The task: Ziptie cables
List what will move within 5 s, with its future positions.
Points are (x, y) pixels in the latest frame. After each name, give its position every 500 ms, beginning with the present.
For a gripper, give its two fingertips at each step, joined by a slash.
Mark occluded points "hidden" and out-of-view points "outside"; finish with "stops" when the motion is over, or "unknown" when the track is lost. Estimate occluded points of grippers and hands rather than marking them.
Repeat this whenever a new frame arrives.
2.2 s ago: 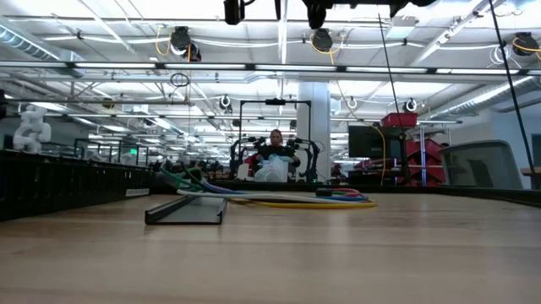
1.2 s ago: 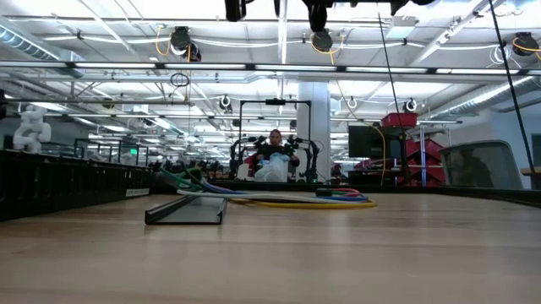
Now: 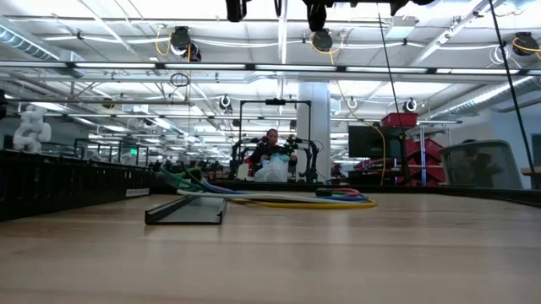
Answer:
robot's left gripper: outside outside outside outside outside outside outside outside outside outside (250, 30)/(247, 27)

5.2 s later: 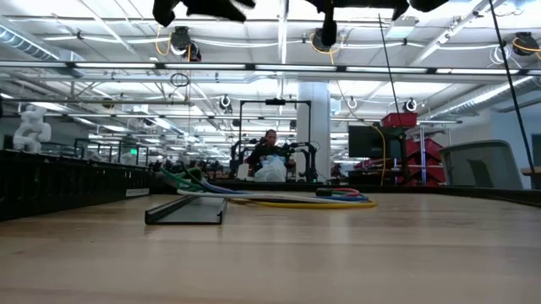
robot's left gripper: (255, 5)/(246, 18) outside outside outside outside outside outside stops

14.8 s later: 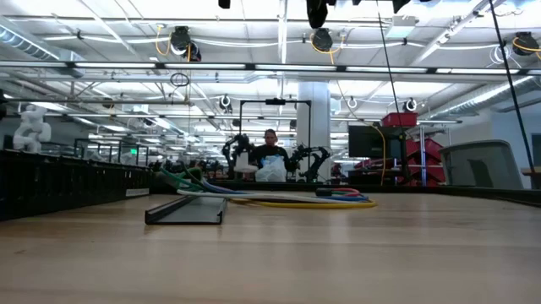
black cable duct cover: (189, 209) (189, 209) (189, 209) (189, 209) (189, 209) (189, 209) (189, 209) (189, 209) (189, 209) (189, 209) (161, 210)
black zip tie: hidden hidden hidden (295, 56) (381, 121) (441, 163) (402, 138) (395, 93) (393, 75) (388, 69) (384, 65)
robot's left gripper: outside outside outside outside outside outside (296, 106)/(302, 93) (343, 157)/(353, 152) (328, 177)/(346, 170) (347, 165)/(362, 154) (363, 197)/(381, 186)
robot's right gripper: outside (277, 7)/(277, 7) outside (281, 33)/(281, 33) (393, 133)/(393, 133) (453, 171)/(453, 171) (403, 142)/(403, 142) (404, 94)/(404, 94) (400, 83)/(400, 83) (399, 81)/(399, 81) (391, 72)/(391, 72)

